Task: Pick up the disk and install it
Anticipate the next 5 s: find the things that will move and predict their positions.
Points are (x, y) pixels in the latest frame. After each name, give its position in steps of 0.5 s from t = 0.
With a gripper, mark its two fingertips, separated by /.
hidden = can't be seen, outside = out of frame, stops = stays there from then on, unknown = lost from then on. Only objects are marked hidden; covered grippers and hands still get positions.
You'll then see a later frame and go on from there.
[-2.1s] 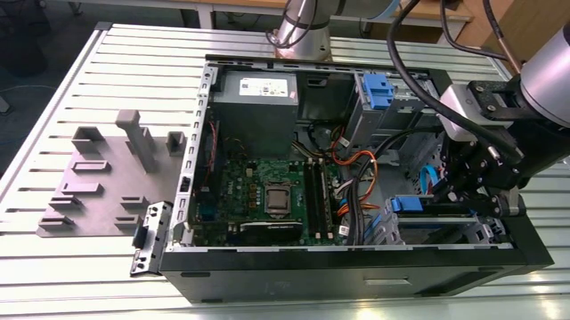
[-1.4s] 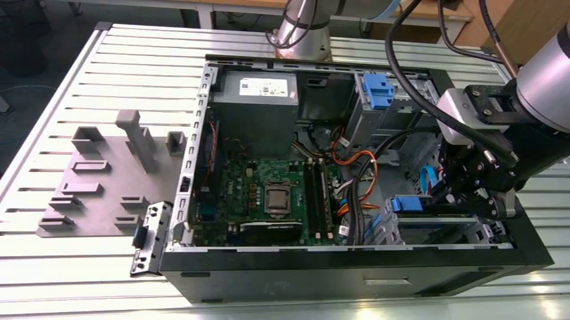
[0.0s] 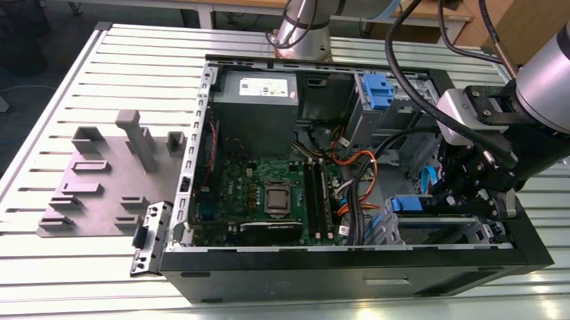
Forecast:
red-wired power cable with black connector: (432, 188) (435, 186) (438, 183) (441, 181) (444, 179) (446, 177) stops
gripper: (439, 193)/(443, 203) (440, 192)/(444, 202) (445, 187)/(449, 196) (451, 181)/(455, 191) (454, 180)/(458, 190) (458, 180)/(462, 190) (461, 180)/(466, 190) (461, 180)/(466, 190) (460, 178)/(467, 193) (459, 174)/(468, 194) (455, 168)/(463, 187)

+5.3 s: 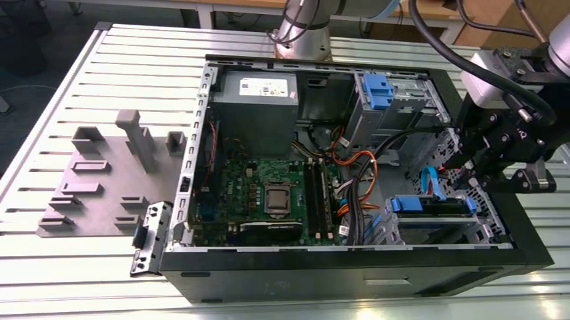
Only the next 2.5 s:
gripper: (455, 167)/(463, 186) (459, 167)/(468, 186) (458, 165)/(466, 183) (455, 162)/(463, 180) (460, 162)/(468, 179) (466, 162)/(474, 179)

